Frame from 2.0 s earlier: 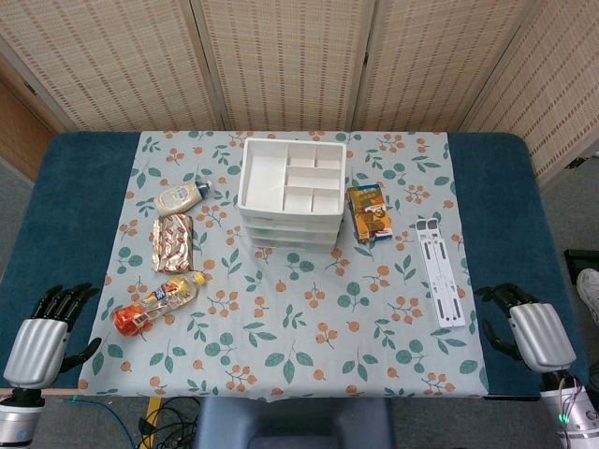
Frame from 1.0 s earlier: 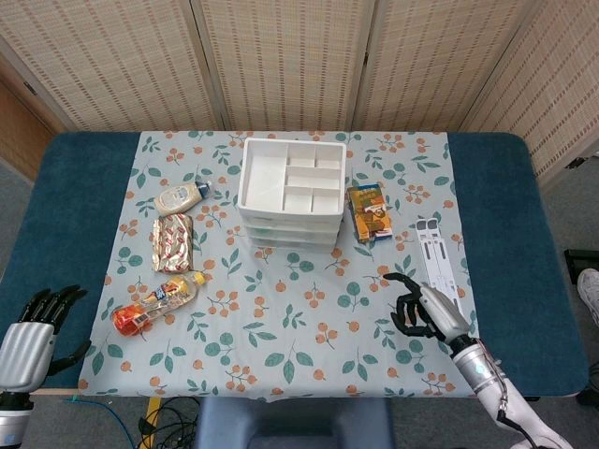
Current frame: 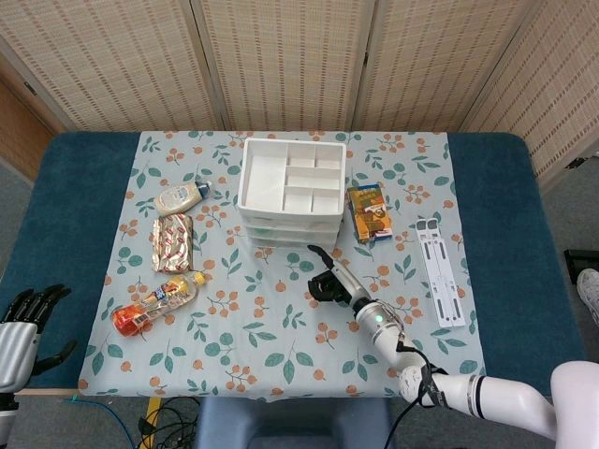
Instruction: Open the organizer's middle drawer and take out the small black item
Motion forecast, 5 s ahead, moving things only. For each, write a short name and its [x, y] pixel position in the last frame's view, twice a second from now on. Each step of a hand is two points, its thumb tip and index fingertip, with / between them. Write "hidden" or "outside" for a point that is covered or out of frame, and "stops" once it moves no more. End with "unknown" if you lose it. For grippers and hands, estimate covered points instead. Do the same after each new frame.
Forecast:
white drawer organizer: [292, 194] [292, 194] [292, 194] [291, 193] [290, 192] [289, 197] [287, 205] stops
clear plastic drawer: [292, 214] [292, 214] [292, 214] [291, 213] [290, 214] [288, 222] [287, 230] stops
left hand: [75, 341]/[70, 291] [72, 340]/[66, 289] [68, 340]/[63, 289] [63, 341]/[57, 291] [62, 342]/[56, 291] [66, 343]/[60, 293] [71, 343]/[66, 293] stops
right hand: [310, 283]/[308, 247] [294, 276]/[293, 241] [283, 273]/[283, 238] [277, 269]/[278, 236] [275, 268]/[274, 236] [278, 275]/[273, 247] [284, 287]/[273, 265] [290, 290]/[279, 265] [312, 283]/[300, 248] stops

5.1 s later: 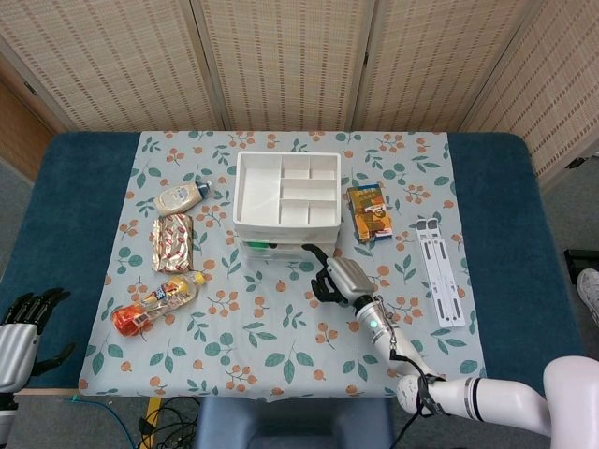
clear plastic drawer: [287, 230] [287, 238] [288, 256] [290, 268] stops
small black cap: hidden [283, 245] [284, 262] [286, 274] stops
green ball: [257, 241] [256, 248] [258, 268] [259, 281] stops
right hand: [313, 281]/[302, 247] [314, 284]/[301, 259] [318, 301]/[304, 277] [321, 315]/[304, 285] [311, 309]/[293, 278] [296, 292]/[278, 268] [288, 279]/[276, 260] [285, 279]/[275, 262] stops

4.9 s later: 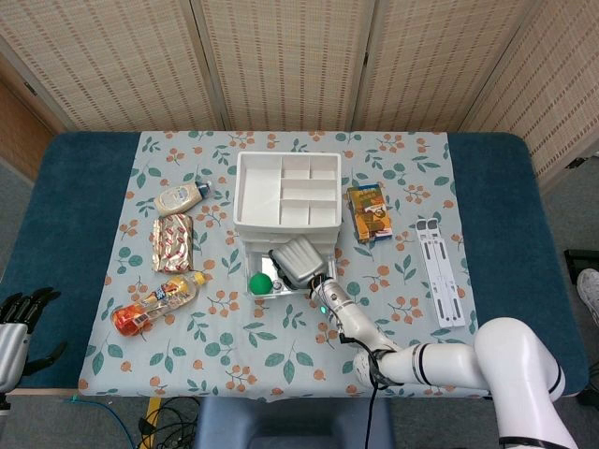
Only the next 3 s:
small black cap: [284, 274] [281, 271] [309, 267] [350, 293] [353, 317] [343, 333] [343, 333]
left hand: [66, 343]/[60, 294] [65, 343]/[58, 294] [69, 342]/[65, 294] [79, 340]/[75, 291] [81, 340]/[78, 290] [80, 341]/[78, 291] [86, 340]/[84, 289]
right hand: [283, 278]/[274, 264] [281, 275]/[272, 260] [309, 271]/[306, 259] [350, 298]/[347, 286] [357, 317]/[353, 303] [373, 310]/[364, 288] [437, 290]/[429, 268]

